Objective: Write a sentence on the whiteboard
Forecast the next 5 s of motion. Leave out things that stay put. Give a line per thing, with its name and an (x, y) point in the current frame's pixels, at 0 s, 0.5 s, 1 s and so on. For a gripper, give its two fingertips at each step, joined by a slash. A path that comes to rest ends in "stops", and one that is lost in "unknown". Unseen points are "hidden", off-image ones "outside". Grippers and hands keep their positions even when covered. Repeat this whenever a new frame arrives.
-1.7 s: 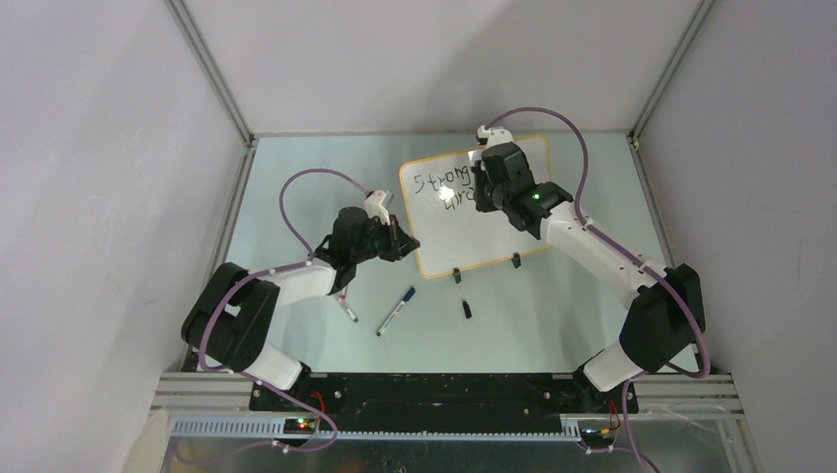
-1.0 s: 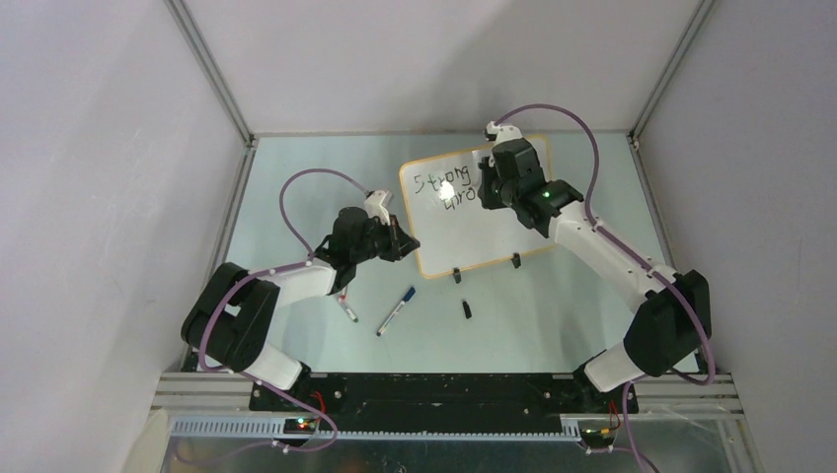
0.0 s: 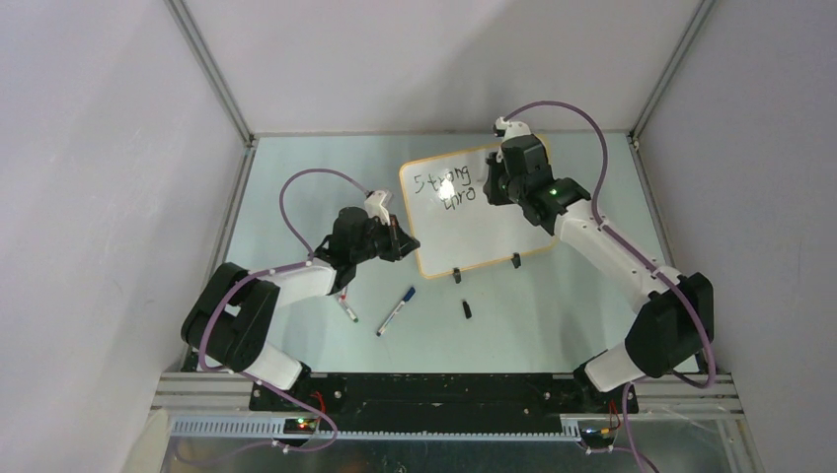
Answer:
uncapped white marker: (490, 165) (489, 166) (489, 166) (489, 169) (489, 172) (491, 170) (492, 168) (493, 167) (494, 171) (498, 172) (509, 182)
robot's right gripper: (488, 188)/(490, 187) (489, 189)/(491, 189) (489, 190)/(491, 189) (489, 195)/(490, 194) (490, 197)/(491, 197) (493, 196)/(494, 196) (493, 191)/(495, 191) (493, 189)/(494, 189) (494, 195)/(496, 195) (497, 197)/(498, 197) (503, 197)/(505, 196)

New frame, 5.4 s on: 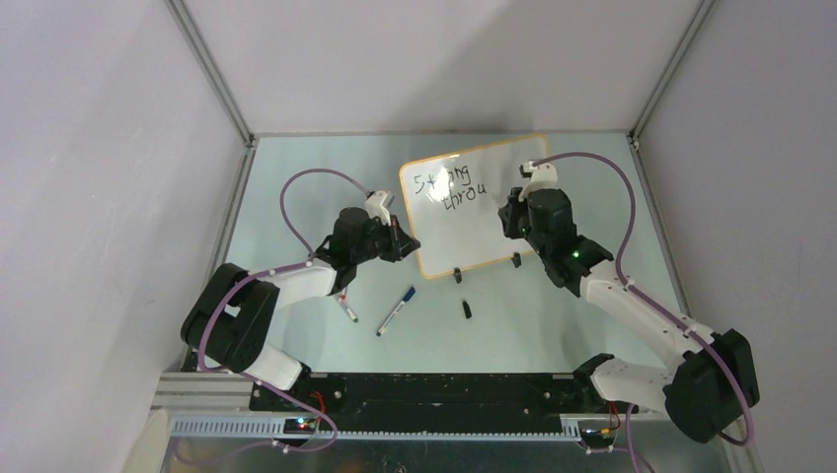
robot's right gripper: (503, 210)/(505, 210) (496, 201)/(498, 201) (496, 200)/(498, 199) (498, 202)/(500, 201) (504, 203)/(506, 202) (501, 203)/(503, 203) (503, 204)/(505, 204) (503, 203)/(505, 203) (507, 201)/(509, 201) (498, 196)/(500, 196) (507, 192)/(509, 192)

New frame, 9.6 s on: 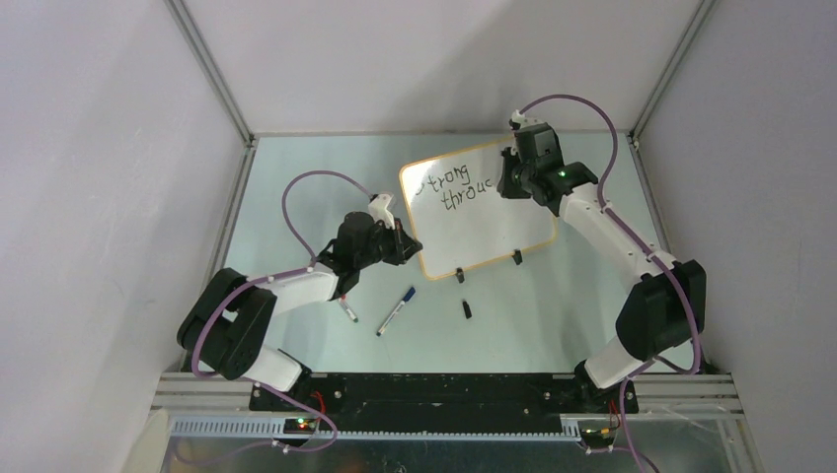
yellow-framed whiteboard: (480, 205) (480, 205) (480, 205) (479, 205) (479, 204) (479, 204) (478, 204) (477, 206) (478, 223) (479, 234) (479, 234)
uncapped white marker: (504, 184) (504, 183) (504, 185) (505, 194) (504, 200) (514, 197) (586, 184) (563, 211) (571, 225) (579, 230) (577, 222)
robot's right gripper: (503, 187)/(505, 187) (502, 185)/(504, 185) (502, 184)/(504, 184) (505, 199)/(507, 199) (502, 200)/(504, 200) (498, 199)/(499, 199) (598, 175)/(599, 176) (555, 214)/(556, 215) (557, 241)/(558, 242) (577, 230)/(579, 231) (576, 222)/(578, 222)

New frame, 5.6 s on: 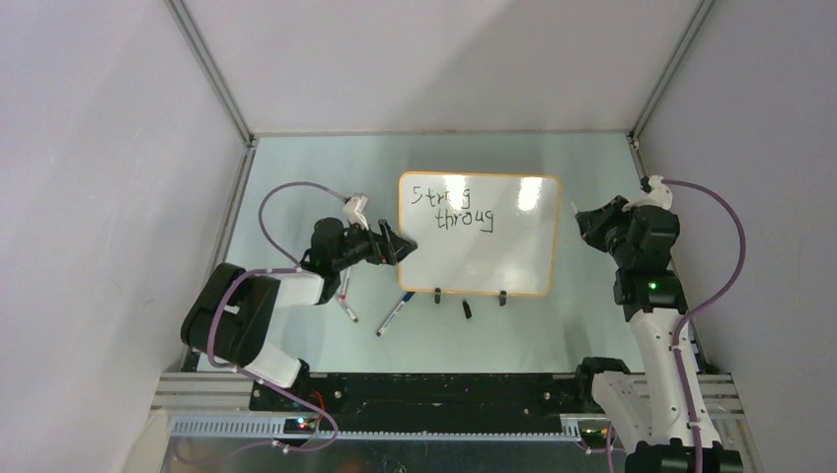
uncapped white marker: (579, 217) (575, 217) (571, 218) (570, 218) (569, 218) (568, 218) (565, 219) stops
robot's left gripper: (394, 240)/(415, 244) (381, 232)/(406, 240) (389, 242)/(410, 252) (398, 242)/(414, 252) (410, 254)/(418, 258) (415, 260)/(416, 261) stops
robot's right gripper: (580, 215)/(582, 216) (575, 215)/(577, 216) (572, 214)/(574, 215) (573, 217)/(575, 218) (573, 218)/(575, 218) (572, 219)/(573, 219) (568, 219)/(569, 219) stops

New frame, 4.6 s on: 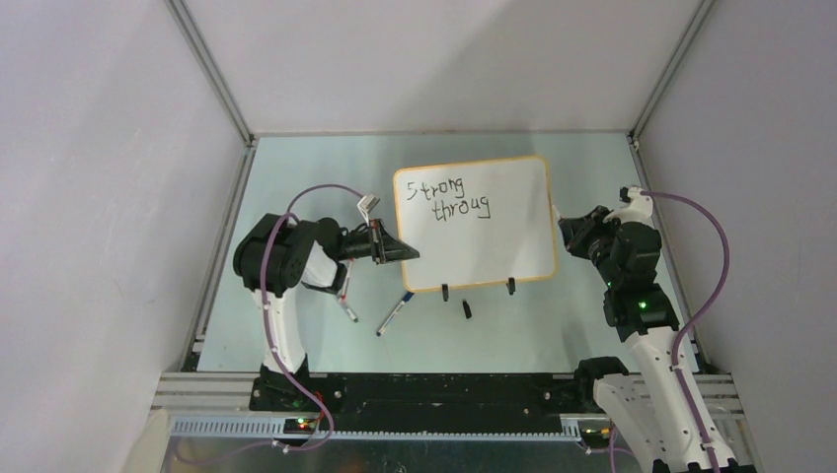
robot's left gripper: (418, 253)/(418, 253) (417, 256)/(417, 257) (412, 255)/(412, 256) (395, 245)/(395, 251) (376, 231)/(377, 248) (363, 204)/(366, 222) (360, 174)/(365, 195) (359, 135)/(363, 156) (369, 143)/(373, 163) (370, 160)/(372, 170) (369, 177)/(369, 177)

